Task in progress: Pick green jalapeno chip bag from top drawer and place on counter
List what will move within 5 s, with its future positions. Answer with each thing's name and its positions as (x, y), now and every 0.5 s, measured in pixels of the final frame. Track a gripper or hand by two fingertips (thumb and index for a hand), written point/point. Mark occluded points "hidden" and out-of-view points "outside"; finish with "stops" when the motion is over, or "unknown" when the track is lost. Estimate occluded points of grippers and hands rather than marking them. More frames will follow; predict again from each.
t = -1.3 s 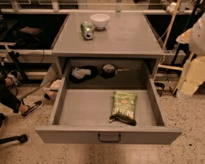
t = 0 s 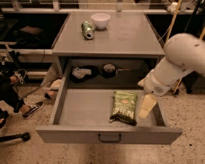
green jalapeno chip bag: (124, 107) (124, 103) (124, 102) (124, 102) (124, 103) (123, 103) (122, 89) (121, 62) (121, 45) (121, 35) (125, 30)
black handheld controller: hidden hidden hidden hidden hidden hidden hidden hidden hidden (8, 92) (13, 94)
robot gripper: (140, 120)/(138, 84) (123, 121)/(125, 92) (117, 121)/(120, 95) (116, 120)/(120, 96) (115, 116)/(119, 98) (116, 111)/(118, 102) (115, 95)/(117, 89) (111, 68)/(114, 62) (110, 51)/(113, 45) (111, 43)/(113, 36) (114, 37)/(117, 32)
human hand: outside outside outside outside outside outside outside outside outside (1, 97)/(15, 100) (6, 96)/(19, 101)

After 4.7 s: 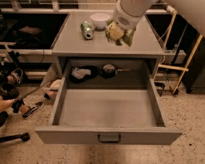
green jalapeno chip bag: (121, 32) (127, 28) (133, 23) (141, 26) (140, 31) (136, 35) (135, 38) (134, 41) (134, 42) stops
black handheld controller: (8, 92) (15, 99) (21, 117) (9, 119) hidden hidden hidden hidden hidden hidden hidden
robot gripper: (111, 40)/(114, 34) (116, 35)/(119, 30) (122, 28)/(125, 24) (130, 30)/(132, 25) (130, 34)/(132, 29) (127, 38)/(129, 32) (124, 40)/(129, 32) (121, 42)/(129, 32) (120, 43)/(129, 32) (122, 42)/(131, 29) (130, 31)/(138, 15)
human hand: (1, 97)/(15, 100) (8, 102)/(21, 107) (15, 118)/(25, 124) (4, 122)/(11, 125) outside outside outside outside outside outside outside

